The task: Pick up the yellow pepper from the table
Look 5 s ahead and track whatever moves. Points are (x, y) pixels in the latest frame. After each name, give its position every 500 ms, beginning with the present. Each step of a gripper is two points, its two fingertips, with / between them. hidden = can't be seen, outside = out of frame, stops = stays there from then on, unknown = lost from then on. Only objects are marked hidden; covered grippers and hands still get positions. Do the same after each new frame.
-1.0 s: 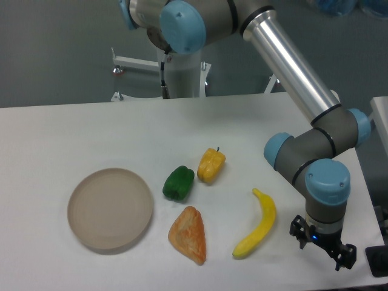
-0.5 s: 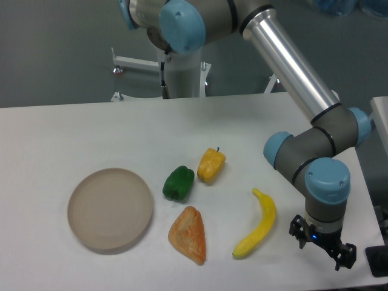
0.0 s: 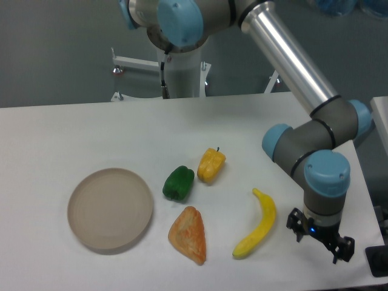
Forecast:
yellow pepper: (211, 165) (211, 165) (211, 165) (211, 165) (211, 165) (211, 165) (211, 165) (219, 168) (228, 171) (240, 176) (264, 191)
gripper: (337, 261)/(303, 241) (315, 202)/(280, 186) (273, 153)/(242, 138) (247, 148)/(219, 135) (232, 153)/(205, 139) (229, 158)/(203, 143) (226, 161)/(200, 146) (219, 161)/(206, 153) (227, 163)/(214, 156) (255, 173)/(240, 165) (281, 190)/(266, 182)

